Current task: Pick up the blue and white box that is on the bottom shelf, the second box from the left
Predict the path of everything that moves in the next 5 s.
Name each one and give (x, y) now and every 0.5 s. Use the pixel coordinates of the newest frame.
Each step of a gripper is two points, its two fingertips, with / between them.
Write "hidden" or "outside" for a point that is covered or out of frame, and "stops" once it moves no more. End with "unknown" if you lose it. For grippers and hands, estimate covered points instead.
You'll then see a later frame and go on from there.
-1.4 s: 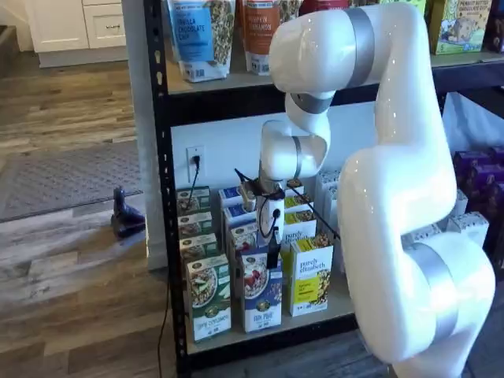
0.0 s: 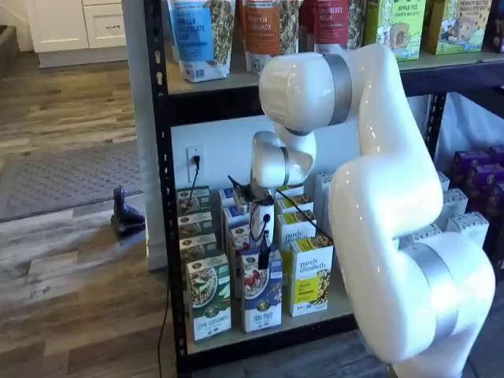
robot gripper: (262, 269)/(257, 254) (263, 274)/(257, 258) (264, 279)/(258, 263) (265, 283)/(259, 268) (265, 286)/(260, 273) (266, 288)/(261, 277) stops

